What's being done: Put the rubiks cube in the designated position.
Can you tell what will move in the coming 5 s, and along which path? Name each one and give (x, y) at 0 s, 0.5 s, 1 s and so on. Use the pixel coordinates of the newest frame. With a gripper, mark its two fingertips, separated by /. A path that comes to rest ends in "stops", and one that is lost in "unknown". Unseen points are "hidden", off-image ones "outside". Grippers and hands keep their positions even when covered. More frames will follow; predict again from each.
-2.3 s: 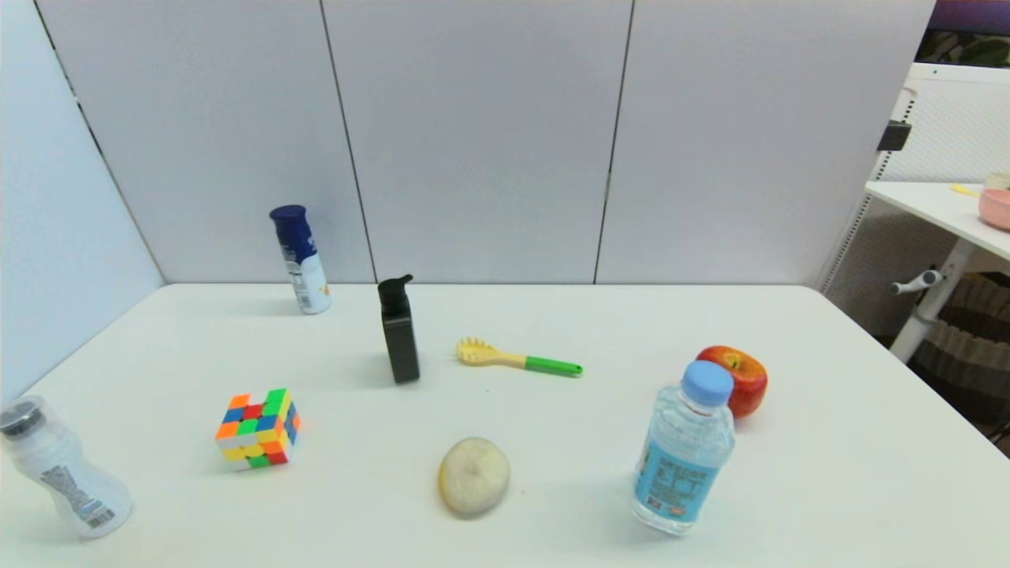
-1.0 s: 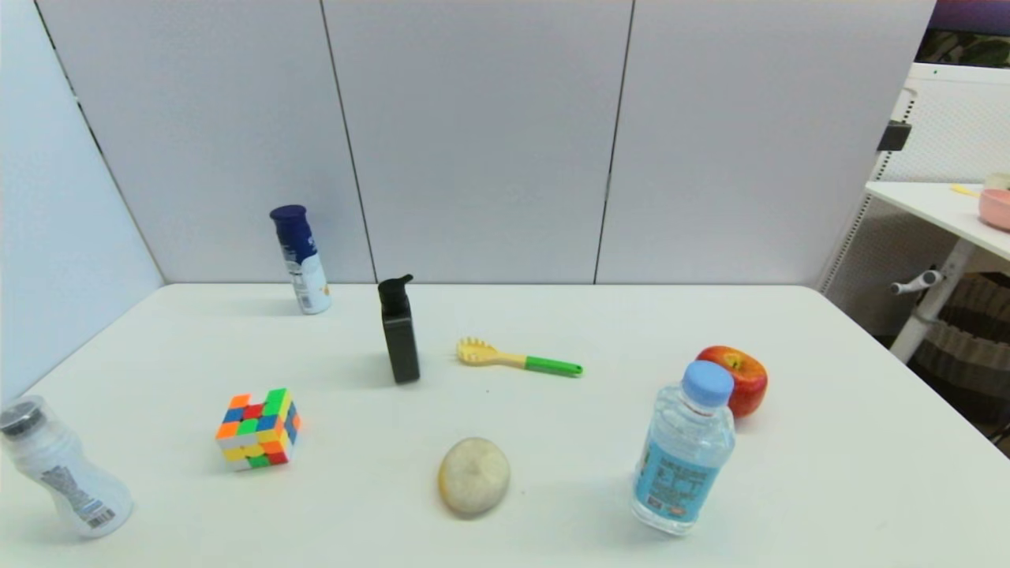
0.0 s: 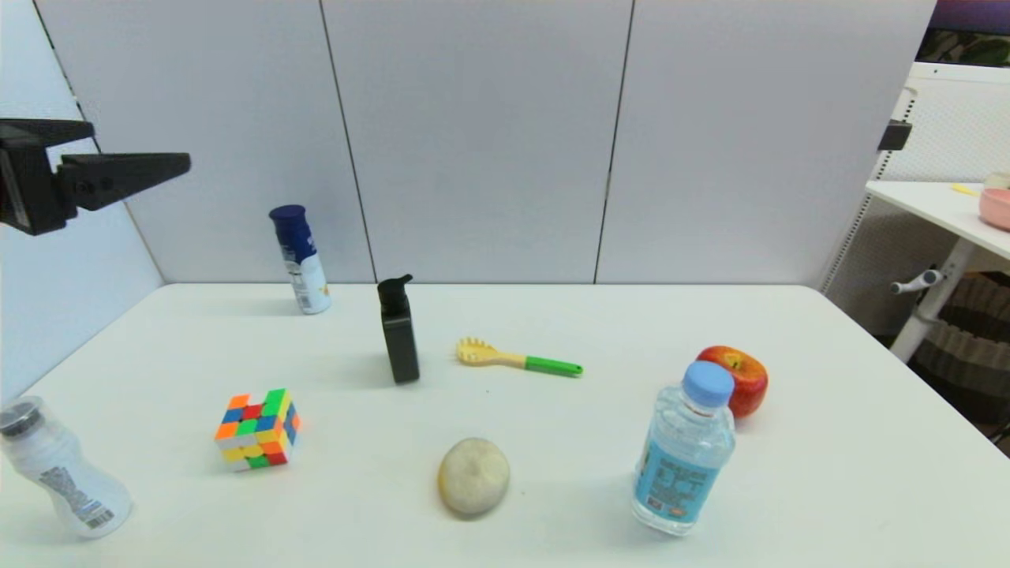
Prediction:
multicolored rubiks cube: (259, 429) (259, 429) (259, 429) (259, 429) (259, 429) (263, 423) (269, 412) (291, 393) (375, 340) (440, 350) (487, 369)
robot's left gripper: (81, 122)/(184, 157) (223, 264)/(250, 335) (231, 358)/(222, 447) (245, 380)/(228, 466) (270, 395)/(250, 478) (270, 397)/(251, 478) (268, 416)/(257, 460) (303, 377)/(292, 420) (383, 322)/(381, 367) (473, 322)/(480, 367) (494, 364)/(499, 404)

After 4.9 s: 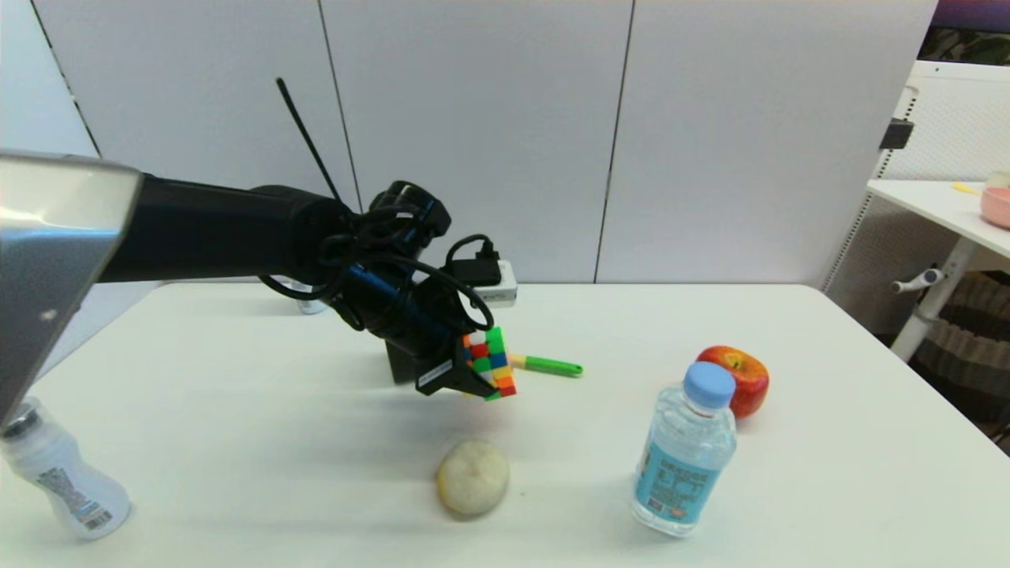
robot's left gripper: (493, 351)/(499, 392) (499, 371)/(503, 410) (503, 356)/(510, 407) (494, 252)/(511, 316) (303, 59)/(383, 130) (98, 147)/(204, 201) outside/(58, 484) outside outside stops

